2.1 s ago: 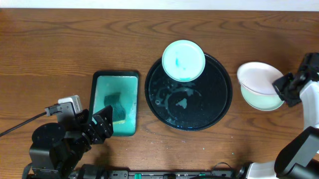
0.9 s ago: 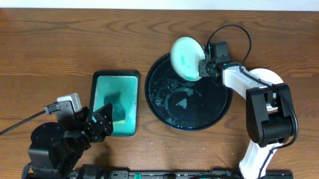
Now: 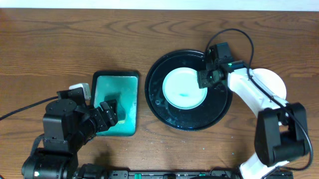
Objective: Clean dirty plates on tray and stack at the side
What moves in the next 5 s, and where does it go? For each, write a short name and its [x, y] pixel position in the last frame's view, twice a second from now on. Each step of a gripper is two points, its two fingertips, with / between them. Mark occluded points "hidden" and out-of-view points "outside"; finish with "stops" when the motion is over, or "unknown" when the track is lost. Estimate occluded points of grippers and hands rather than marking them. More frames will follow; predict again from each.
mint green plate: [185, 88] [179, 93] [179, 93] [179, 93] [179, 93] [179, 93] [179, 93] [179, 93] [179, 93] [177, 94] [173, 94]
robot's left gripper: [93, 106]/[114, 102] [94, 106]/[115, 102] [94, 106]/[115, 102] [94, 106]/[115, 102] [94, 106]/[115, 102] [94, 106]/[115, 102] [94, 106]/[115, 102] [94, 106]/[115, 102] [94, 112]/[115, 107] [99, 111]/[117, 105] [106, 109]/[116, 105]
robot's right gripper: [199, 80]/[212, 78] [200, 93]/[200, 93] [196, 90]/[202, 92] [186, 90]/[206, 91] [186, 90]/[206, 91] [186, 90]/[206, 91] [186, 90]/[206, 91] [186, 90]/[206, 91] [185, 85]/[205, 86] [188, 90]/[198, 91] [189, 89]/[203, 89]

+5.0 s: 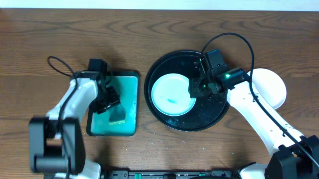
green sponge: [116, 112] [119, 113] [113, 108] [126, 99] [178, 98] [168, 103] [173, 102] [179, 100] [175, 101] [156, 94] [169, 90]
robot's left gripper: [106, 109]/[116, 105] [115, 109]/[117, 108] [108, 101]/[110, 100] [124, 92]/[126, 91] [178, 92]/[179, 91] [161, 101]/[163, 100] [155, 87]/[156, 87] [186, 93]/[187, 93] [177, 101]/[178, 101] [150, 88]/[151, 88] [174, 84]/[175, 84]
robot's right gripper: [189, 89]/[203, 89] [194, 91]/[211, 94] [189, 94]/[203, 96] [193, 97]/[193, 97] [193, 97]/[193, 97] [193, 97]/[193, 97] [191, 99]/[191, 99] stops

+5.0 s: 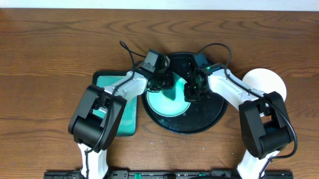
mint green plate: [168, 94] [169, 98] [168, 98] [170, 97] [133, 77] [115, 78] [112, 72] [114, 70] [132, 71] [159, 74] [200, 79]
green sponge: [169, 90] [160, 103] [117, 96] [103, 106] stops
robot's left gripper: [174, 84]/[175, 84] [159, 97]/[160, 97] [112, 88]/[114, 87] [97, 101]/[112, 96] [75, 102]/[98, 95] [70, 120]/[93, 114] [70, 120]/[93, 114] [70, 120]/[93, 114] [70, 119]/[93, 113] [69, 117]/[92, 110] [75, 110]/[98, 103]
robot's right gripper: [190, 101]/[190, 101] [190, 100]/[190, 100] [190, 99]/[190, 99] [191, 93]/[191, 93] [147, 63]/[147, 63] [129, 67]/[129, 67] [129, 62]/[129, 62] [124, 65]/[124, 65] [132, 62]/[132, 62] [192, 60]/[192, 60] [275, 85]/[275, 85]

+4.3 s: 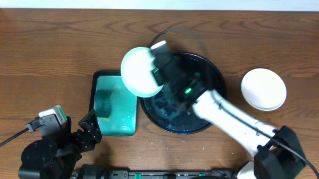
mint green plate: [143, 72] [184, 77] [225, 81] [258, 85] stops
robot's left gripper: [69, 117]/[92, 111] [71, 114]/[94, 107] [78, 108]/[100, 101] [78, 110]/[101, 102] [78, 110]/[101, 102] [78, 110]/[101, 102] [78, 110]/[101, 102] [78, 110]/[101, 102] [78, 110]/[101, 102] [78, 110]/[101, 102] [77, 99]/[97, 92]
robot's right gripper: [162, 59]/[162, 59] [265, 71]/[265, 71] [279, 93]/[283, 99] [266, 74]/[266, 74] [268, 102]/[269, 102] [223, 70]/[243, 75] [230, 81]/[257, 80] [223, 105]/[248, 103] stops

